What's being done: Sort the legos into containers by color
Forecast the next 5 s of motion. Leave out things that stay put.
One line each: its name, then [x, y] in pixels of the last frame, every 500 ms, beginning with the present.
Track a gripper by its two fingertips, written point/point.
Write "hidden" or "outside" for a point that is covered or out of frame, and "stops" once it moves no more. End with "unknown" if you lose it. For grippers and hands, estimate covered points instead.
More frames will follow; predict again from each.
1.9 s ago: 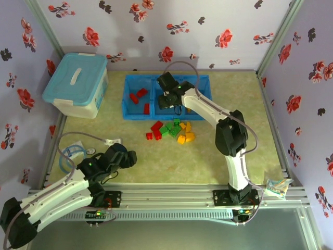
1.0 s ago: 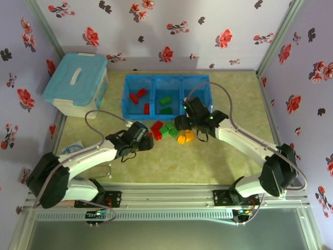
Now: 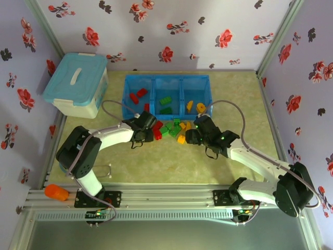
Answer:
red brick: [158, 135] [158, 135] [158, 135] [158, 135] [158, 135] [157, 136] [156, 137] hidden hidden hidden [139, 99]
green brick: [164, 131] [164, 131] [164, 131] [164, 131] [164, 131] [164, 130] [162, 130] [158, 134] stops
robot's left gripper: [144, 137]/[149, 136] [135, 119]/[141, 119] [130, 104]/[145, 101] [143, 126]/[158, 125] [150, 133]/[161, 132] [153, 133]/[162, 132] [149, 138]/[157, 137] [147, 139]/[153, 138] [135, 123]/[140, 122] [128, 101]/[141, 98] [125, 118]/[139, 115]
robot's right gripper: [189, 135]/[202, 134] [190, 138]/[202, 138] [194, 137]/[206, 138] [195, 140]/[207, 141] [194, 140]/[206, 141] [194, 140]/[206, 141] [195, 141]/[206, 142] [195, 141]/[206, 142] [194, 141]/[205, 142] [194, 141]/[205, 142] [186, 142]/[198, 142]

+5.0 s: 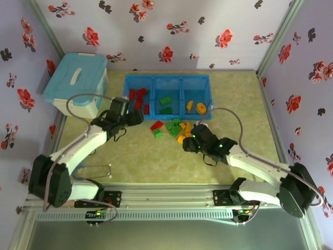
green brick: [158, 133] hidden hidden hidden hidden [166, 107] hidden [170, 104] stops
robot's left gripper: [125, 117]/[140, 114] [122, 138]/[136, 136] [119, 142]/[133, 140] [118, 143]/[133, 140] [121, 146]/[136, 144] [126, 146]/[141, 146] [137, 141]/[152, 142] [145, 131]/[159, 132] [150, 126]/[162, 127] [153, 126]/[161, 128] [155, 130]/[161, 131]
robot's right gripper: [186, 143]/[198, 142] [159, 133]/[171, 131] [152, 135]/[162, 133] [155, 132]/[159, 131] [164, 109]/[169, 108] [162, 107]/[176, 104] [173, 120]/[188, 117] [185, 128]/[200, 127] [190, 132]/[206, 132] stops

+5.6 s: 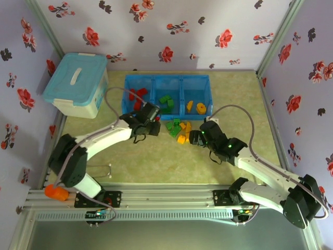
long red brick: [155, 120] [141, 110] [135, 110] hidden [134, 110] stops
robot's left gripper: [151, 126]/[156, 127] [134, 111]/[139, 111] [132, 102]/[145, 102] [131, 118]/[144, 119] [130, 129]/[142, 129] [128, 133]/[140, 133] [128, 133]/[140, 134] [128, 133]/[139, 133] [128, 135]/[139, 135] [133, 138]/[143, 139] [145, 145]/[156, 148]
robot's right gripper: [194, 134]/[209, 135] [193, 135]/[208, 136] [194, 136]/[209, 138] [189, 139]/[203, 140] [186, 135]/[198, 135] [186, 135]/[198, 135] [187, 137]/[198, 138] [187, 136]/[198, 136] [190, 138]/[196, 138] [196, 119]/[204, 119] [191, 105]/[209, 106]

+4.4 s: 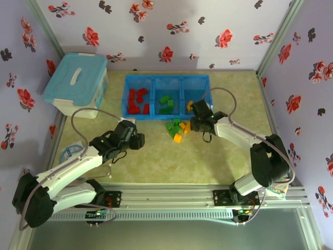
square yellow brick: [177, 138] [177, 138] [177, 138] hidden hidden hidden hidden hidden [190, 106] stops
robot's left gripper: [131, 137]/[142, 137] [144, 144]/[154, 146] [156, 142]/[166, 145] [170, 138]/[180, 140] [175, 136]/[185, 139] [179, 137]/[186, 139] [180, 134]/[185, 136] [190, 98]/[195, 100] [180, 95]/[195, 100] [162, 109]/[176, 114] [145, 131]/[158, 134]
robot's right gripper: [195, 125]/[202, 125] [192, 102]/[209, 103] [196, 118]/[214, 120] [201, 125]/[219, 129] [203, 127]/[221, 131] [205, 127]/[222, 131] [209, 128]/[227, 132] [212, 133]/[230, 139] [213, 135]/[230, 140] [205, 136]/[221, 141] [193, 132]/[205, 134]

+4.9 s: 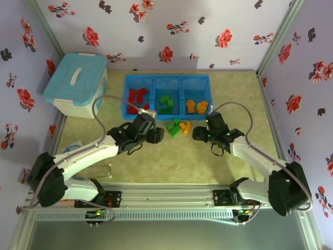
square yellow brick: [190, 104] [190, 104] [190, 104] [190, 104] [190, 104] [191, 104] [192, 101] [193, 99] stops
long yellow brick: [187, 128] hidden hidden [187, 127] [187, 127] hidden hidden hidden [195, 110] hidden hidden
robot's left gripper: [147, 128]/[161, 131] [138, 141]/[151, 143] [135, 143]/[148, 144] stops
robot's right gripper: [196, 133]/[208, 135] [187, 129]/[196, 130] [184, 127]/[191, 127] [189, 134]/[195, 134] [189, 132]/[195, 132] [190, 131]/[193, 131] [198, 110]/[200, 110] [190, 106]/[204, 106] [189, 123]/[199, 123] [183, 126]/[192, 126] [181, 125]/[188, 125]

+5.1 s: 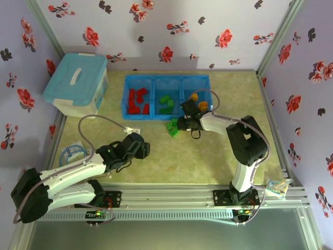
long green brick: [175, 131] [175, 133] [175, 133] [175, 133] [175, 133] hidden hidden hidden [175, 122] [168, 96] hidden
robot's left gripper: [135, 144]/[147, 145] [135, 145]/[146, 146] [136, 145]/[147, 147] [136, 145]/[148, 147] [145, 141]/[159, 143] [165, 132]/[178, 137] [168, 132]/[180, 137] [173, 136]/[179, 138] [171, 128]/[176, 130] [162, 101]/[167, 102] [157, 106]/[170, 109]
robot's right gripper: [181, 125]/[188, 125] [183, 128]/[186, 128] [193, 111]/[197, 111] [190, 106]/[206, 106] [197, 120]/[213, 121] [201, 126]/[218, 128] [202, 127]/[219, 129] [202, 128]/[220, 130] [205, 128]/[222, 131] [204, 131]/[221, 134] [205, 132]/[221, 135]

